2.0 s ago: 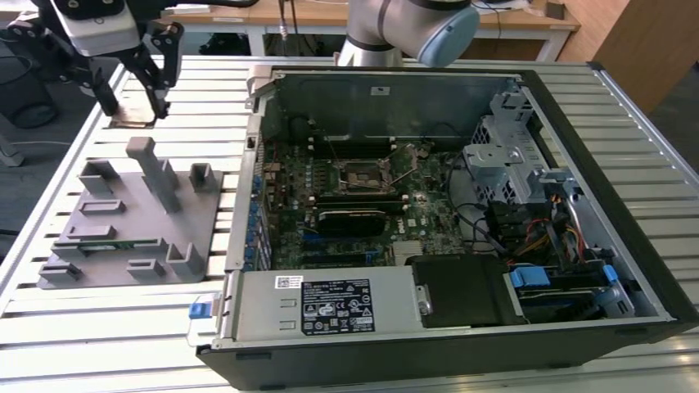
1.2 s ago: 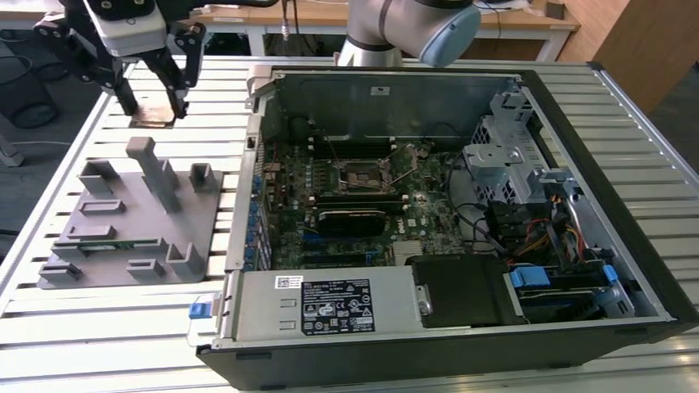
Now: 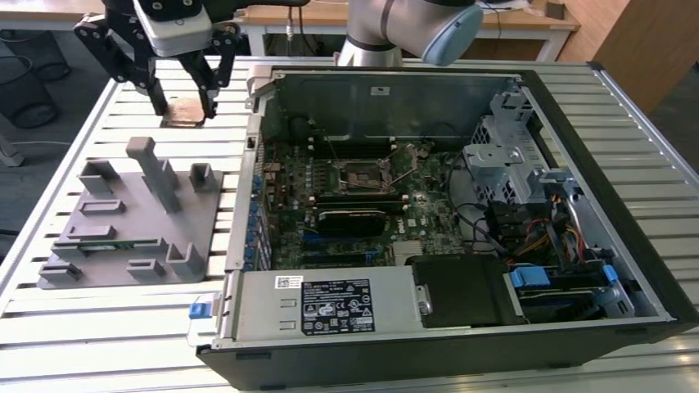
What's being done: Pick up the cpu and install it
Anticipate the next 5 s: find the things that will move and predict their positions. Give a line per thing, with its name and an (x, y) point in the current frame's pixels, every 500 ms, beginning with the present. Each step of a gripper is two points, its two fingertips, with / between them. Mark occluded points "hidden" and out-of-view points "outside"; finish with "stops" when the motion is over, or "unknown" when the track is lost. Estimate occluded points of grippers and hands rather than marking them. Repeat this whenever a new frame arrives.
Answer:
square metal CPU: (183, 114) (192, 113) (200, 113) (208, 113) (216, 112) (224, 112) (231, 112) (239, 111) (249, 112) (261, 112) (271, 112)
gripper: (212, 122)/(172, 120) (220, 122)/(180, 120) (227, 121)/(187, 120) (234, 121)/(194, 120) (242, 121)/(203, 120) (250, 121)/(210, 120) (257, 121)/(217, 119) (264, 121)/(225, 119) (275, 121)/(236, 119) (285, 120)/(247, 119) (294, 120)/(255, 119)

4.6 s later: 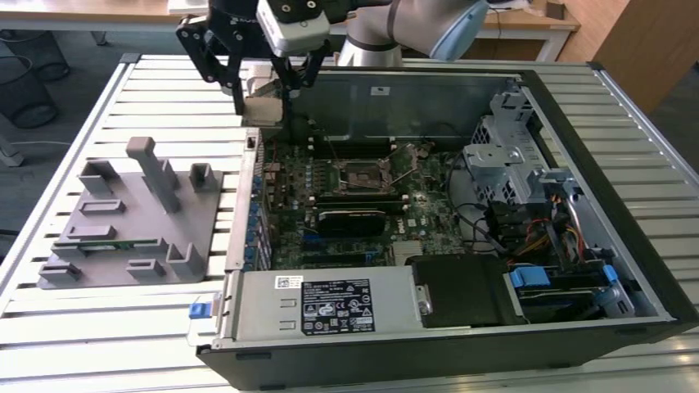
square metal CPU: (263, 112) (273, 112) (282, 112) (291, 112) (299, 111) (305, 110) (311, 107) (318, 103) (325, 100) (333, 97) (341, 93)
gripper: (287, 120)/(248, 119) (295, 120)/(257, 119) (303, 120)/(265, 119) (311, 120)/(273, 119) (320, 120)/(282, 118) (325, 118)/(288, 117) (330, 114)/(293, 113) (336, 111)/(300, 111) (346, 108)/(310, 109) (353, 104)/(318, 105) (359, 100)/(324, 100)

